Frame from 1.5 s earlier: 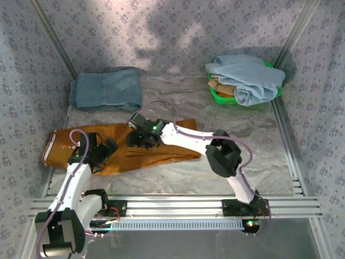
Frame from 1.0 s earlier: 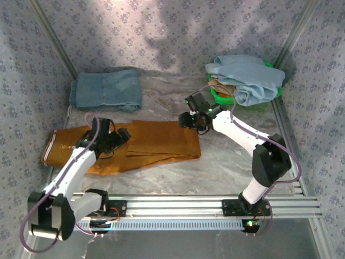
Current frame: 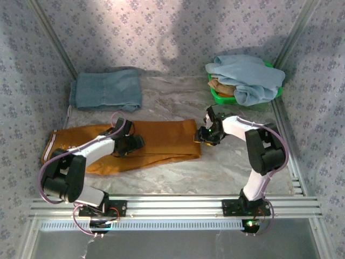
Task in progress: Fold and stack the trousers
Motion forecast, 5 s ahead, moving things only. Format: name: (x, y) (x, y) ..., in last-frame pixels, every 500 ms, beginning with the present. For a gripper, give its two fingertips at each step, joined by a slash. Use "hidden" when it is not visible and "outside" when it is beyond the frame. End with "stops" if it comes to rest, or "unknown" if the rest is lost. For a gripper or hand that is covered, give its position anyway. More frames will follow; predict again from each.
rust-brown trousers: (121, 147) (122, 147) (123, 147) (161, 145) (180, 141) (175, 141) (167, 143) (158, 145) (153, 146) (151, 146) (148, 146)
robot's left gripper: (128, 151)/(141, 144) (128, 151)/(141, 144) (125, 152)/(139, 145) (101, 146)/(115, 133) (98, 154)/(109, 142) (107, 159)/(118, 147) (110, 158)/(121, 147) (110, 159)/(121, 147) (97, 157)/(108, 145) (96, 160)/(107, 147) (102, 156)/(113, 144)
robot's right gripper: (195, 141)/(203, 143) (190, 143)/(195, 145) (193, 146)/(193, 147) (232, 143)/(232, 144) (250, 126)/(250, 127) (217, 123)/(218, 123) (177, 121)/(177, 121) (138, 129)/(138, 129) (131, 138)/(131, 138) (115, 144)/(123, 144) (144, 130)/(154, 130)

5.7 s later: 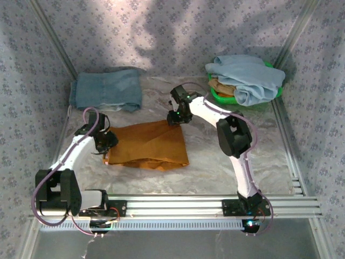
rust-brown trousers: (147, 146) (148, 143) (148, 143) (149, 143) (154, 147) (170, 149) (177, 147) (175, 146) (174, 145) (171, 143) (170, 146)
robot's left gripper: (111, 145)/(114, 143) (114, 137)/(114, 136) (100, 145)/(116, 135) (139, 137)/(152, 133) (150, 154)/(160, 152) (156, 152)/(167, 152) (151, 144)/(168, 148) (160, 173)/(175, 177) (173, 179)/(173, 179) (168, 176)/(168, 176) (163, 180)/(164, 180)
robot's right gripper: (171, 123)/(178, 122) (178, 123)/(178, 123) (183, 127)/(190, 127) (178, 121)/(184, 121) (181, 129)/(181, 129) (206, 150)/(206, 150) (215, 152)/(222, 154) (208, 164)/(213, 164) (214, 161)/(214, 161) (216, 155)/(216, 155) (209, 169)/(215, 169)

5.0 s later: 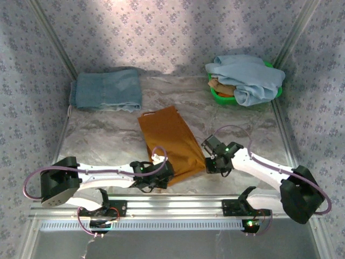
robot's left gripper: (163, 180)/(164, 180) (163, 179)/(164, 179) (169, 179)/(169, 179) (166, 181)/(170, 181) (147, 169)/(161, 170) (146, 113)/(155, 111) (138, 137)/(145, 135) (126, 150)/(138, 145) (140, 139)/(149, 135) (133, 137)/(149, 132) (154, 159)/(162, 159)
robot's right gripper: (210, 168)/(216, 168) (206, 165)/(206, 165) (210, 156)/(210, 156) (213, 151)/(215, 151) (201, 145)/(206, 144) (186, 154)/(190, 153) (191, 139)/(196, 139) (187, 126)/(193, 126) (196, 160)/(197, 160) (194, 156)/(195, 156) (187, 140)/(188, 140)

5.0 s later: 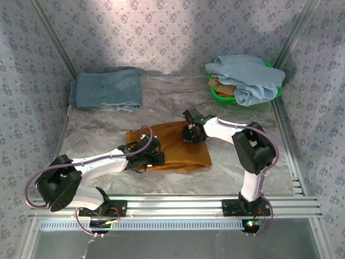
folded blue jeans: (106, 91) (106, 91) (106, 91) (116, 95) (126, 99) (134, 101) stops
robot's left gripper: (154, 159)/(162, 159) (142, 137)/(157, 135) (125, 106)/(138, 103) (132, 106)/(133, 106) (157, 117)/(162, 116) (142, 118)/(160, 114) (124, 159)/(139, 149) (127, 157)/(139, 146) (128, 156)/(139, 147) (131, 155)/(142, 147) (139, 152)/(144, 148)
robot's right gripper: (187, 140)/(188, 140) (191, 130)/(194, 131) (190, 117)/(201, 119) (194, 123)/(204, 125) (195, 123)/(205, 125) (197, 132)/(210, 134) (195, 144)/(212, 146) (195, 148)/(209, 149) (196, 147)/(208, 149) (197, 148)/(208, 149) (195, 151)/(200, 152)

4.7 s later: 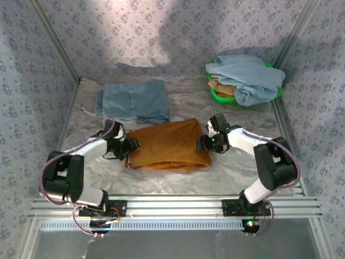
rust-brown trousers: (169, 147) (174, 147) (173, 137) (164, 118) (150, 101) (139, 97) (135, 98) (134, 99) (132, 100) (122, 98) (110, 96)
folded blue jeans: (134, 101) (134, 101) (134, 101) (134, 101) (134, 101) (134, 101) (133, 102) (133, 102) (133, 102) (123, 100) (112, 98)
robot's left gripper: (132, 155)/(140, 149) (145, 149)/(145, 149) (145, 134)/(146, 134) (136, 120)/(137, 119) (119, 97)/(120, 97) (107, 94)/(108, 93) (101, 101)/(108, 98) (84, 99)/(101, 91) (148, 104)/(165, 105) (140, 114)/(154, 112) (115, 107)/(129, 105)
robot's right gripper: (197, 148)/(207, 149) (198, 151)/(200, 151) (199, 142)/(200, 143) (194, 129)/(195, 129) (174, 103)/(175, 103) (161, 97)/(162, 97) (159, 102)/(165, 103) (165, 100)/(175, 101) (198, 105)/(209, 110) (199, 109)/(210, 113) (198, 109)/(209, 113)

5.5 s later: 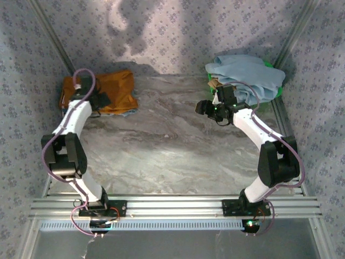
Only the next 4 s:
rust-brown trousers: (99, 93) (102, 90) (107, 85) stops
folded blue jeans: (101, 96) (103, 93) (107, 89) stops
robot's left gripper: (89, 110)/(104, 102) (85, 113)/(94, 105) (92, 105)/(103, 99) (89, 101)/(107, 92) (85, 121)/(104, 111) (95, 133)/(116, 131) (92, 133)/(111, 129) (98, 123)/(116, 121) (98, 124)/(116, 122)
robot's right gripper: (197, 109)/(208, 114) (198, 109)/(208, 114) (199, 109)/(210, 113) (205, 98)/(218, 103) (206, 96)/(227, 98) (219, 107)/(240, 107) (237, 114)/(256, 118) (229, 128)/(247, 129) (230, 123)/(249, 124)

